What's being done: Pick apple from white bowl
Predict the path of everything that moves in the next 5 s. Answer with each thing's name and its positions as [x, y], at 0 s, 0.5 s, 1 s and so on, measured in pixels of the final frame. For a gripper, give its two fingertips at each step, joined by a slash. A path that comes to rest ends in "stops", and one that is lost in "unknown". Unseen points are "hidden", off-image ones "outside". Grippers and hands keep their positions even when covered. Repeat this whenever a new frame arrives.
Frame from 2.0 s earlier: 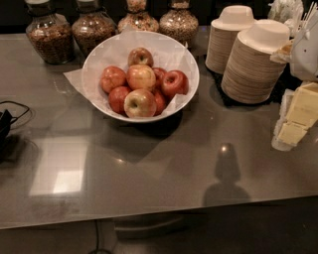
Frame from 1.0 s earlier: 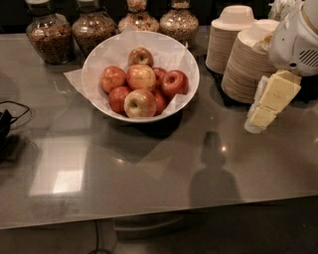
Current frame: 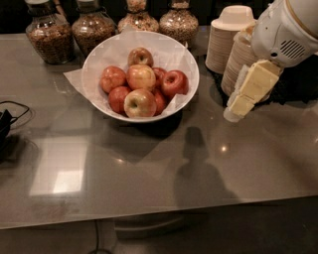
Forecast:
robot gripper with yellow fingers: [231, 117]/[237, 37] [206, 99]/[217, 27] [181, 81]/[198, 17] [162, 72]/[175, 15] [147, 70]/[159, 21] [141, 81]/[156, 33] [141, 88]/[158, 43] [139, 90]/[159, 47] [137, 82]/[157, 45] [130, 77]/[150, 43] [125, 75]/[146, 44]

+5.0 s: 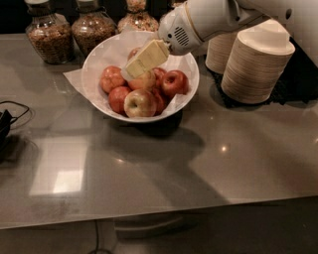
red-yellow apple: [141, 78] [141, 78] [141, 78] [141, 78] [141, 78] [142, 78] [143, 78] [143, 78] [145, 78] [146, 64] [148, 56]
robot gripper with yellow fingers: [125, 75]/[146, 44] [122, 79]/[143, 48] [121, 83]/[142, 53] [123, 88]/[143, 58] [125, 90]/[143, 61] [127, 91]/[143, 64] [129, 92]/[143, 66] [129, 91]/[143, 67] [131, 90]/[145, 68] [135, 75]/[148, 54] [137, 66]/[150, 45]

